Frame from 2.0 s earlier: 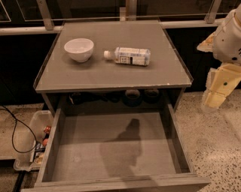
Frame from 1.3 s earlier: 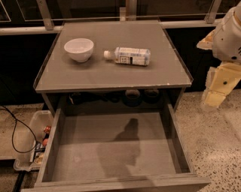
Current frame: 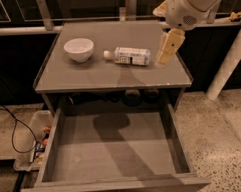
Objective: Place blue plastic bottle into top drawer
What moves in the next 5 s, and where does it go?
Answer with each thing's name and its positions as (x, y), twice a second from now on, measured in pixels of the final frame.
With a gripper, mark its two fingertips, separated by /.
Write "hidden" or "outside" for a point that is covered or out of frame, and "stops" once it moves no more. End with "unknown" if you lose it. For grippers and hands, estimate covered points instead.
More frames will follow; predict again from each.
robot gripper: (159, 66)/(153, 13) (156, 65)/(152, 13) (151, 63)/(150, 16) (146, 61)/(148, 20) (141, 63)/(143, 27) (136, 67)/(138, 35) (132, 72)/(134, 44) (130, 70)/(132, 46) (129, 65)/(129, 51) stops

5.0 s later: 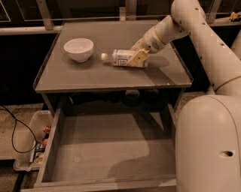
clear plastic bottle with blue-white label: (126, 58) (132, 58) (143, 59) (146, 81) (143, 100) (137, 118) (134, 124) (130, 123) stops
robot gripper: (129, 65)/(130, 51) (135, 66)/(136, 50) (147, 69)/(148, 48) (151, 92)/(150, 70) (148, 111)/(147, 90) (143, 128)/(141, 108) (141, 135)/(140, 115) (135, 132)/(135, 115) (133, 131)/(134, 115) stops

